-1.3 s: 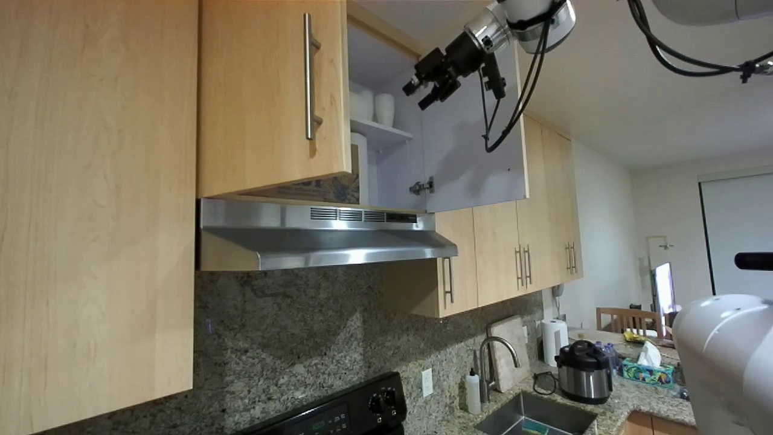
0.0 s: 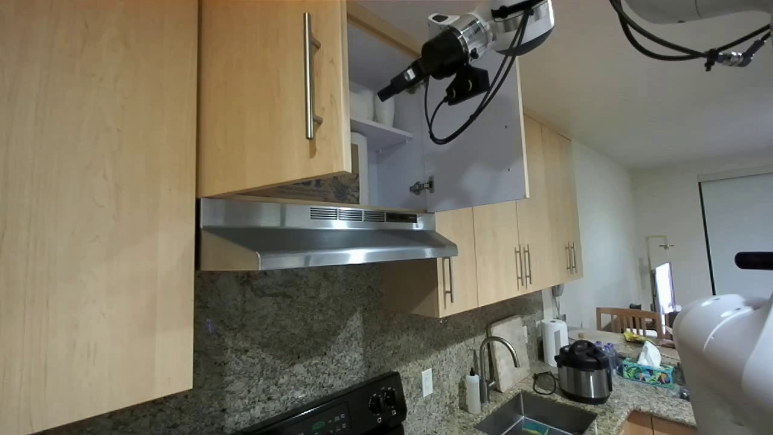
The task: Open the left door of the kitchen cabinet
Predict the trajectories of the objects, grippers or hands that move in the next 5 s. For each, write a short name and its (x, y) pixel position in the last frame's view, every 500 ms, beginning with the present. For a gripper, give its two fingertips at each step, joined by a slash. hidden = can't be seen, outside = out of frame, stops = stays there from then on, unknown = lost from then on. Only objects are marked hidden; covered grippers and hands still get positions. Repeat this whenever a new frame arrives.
wooden cabinet door with metal handle: (274, 89) (274, 89) (274, 89) (274, 89) (270, 89) (261, 87) (254, 85) stops
gripper: (381, 98)/(393, 87) (362, 95)/(380, 81) (351, 100)/(375, 87) (339, 101)/(368, 89) (326, 98)/(359, 86) (317, 101)/(359, 91) (315, 114)/(368, 107) (311, 127)/(371, 123) (319, 103)/(384, 110) (333, 64)/(386, 81) (368, 58)/(400, 70)

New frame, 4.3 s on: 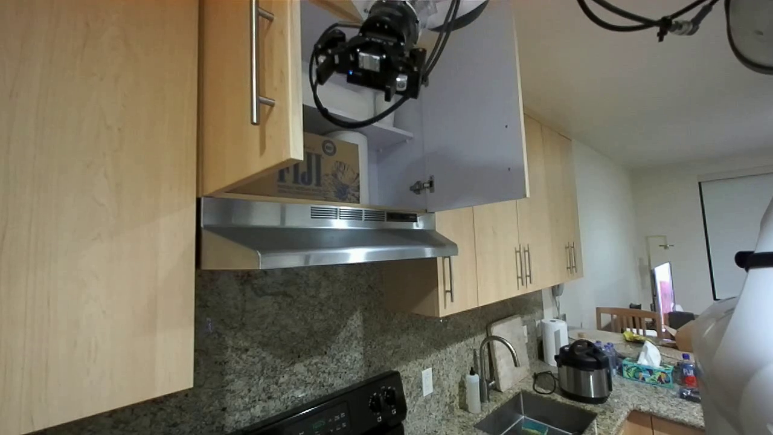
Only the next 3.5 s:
gripper: (324, 81)/(386, 95) (352, 55)/(393, 71) (386, 76)/(409, 85) (407, 114)/(415, 125) (433, 134)/(436, 149) (479, 151)/(479, 167) (502, 167)/(498, 182) (480, 177)/(470, 185)

